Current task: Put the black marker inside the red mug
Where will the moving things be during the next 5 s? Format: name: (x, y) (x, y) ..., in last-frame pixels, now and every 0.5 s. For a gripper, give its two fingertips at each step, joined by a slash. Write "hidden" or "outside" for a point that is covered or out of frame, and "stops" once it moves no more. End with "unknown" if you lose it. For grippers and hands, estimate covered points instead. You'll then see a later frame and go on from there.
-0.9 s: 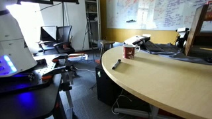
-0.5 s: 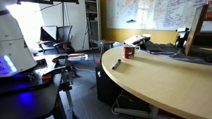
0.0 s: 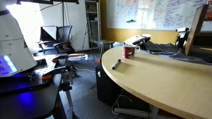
black marker: (116, 64) (116, 64) (116, 64) (116, 64) (116, 64) (117, 62) (118, 59) (119, 55) (123, 47) (123, 41) (126, 38)
gripper: outside/(98, 1) (115, 28)/(102, 29) (115, 32)/(102, 33) (123, 47)/(110, 46) (127, 56)/(115, 53) (120, 61)/(110, 60) (115, 62)/(112, 62) (118, 56)/(115, 56) (125, 42)/(123, 42) (123, 36)/(120, 36) (125, 31)/(123, 31)

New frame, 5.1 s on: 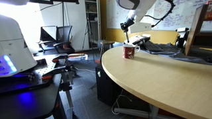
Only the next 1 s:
black marker: (127, 37) (129, 44) (129, 49)
gripper: (126, 31)/(124, 32) (132, 36)/(127, 36) (136, 35)/(125, 34)

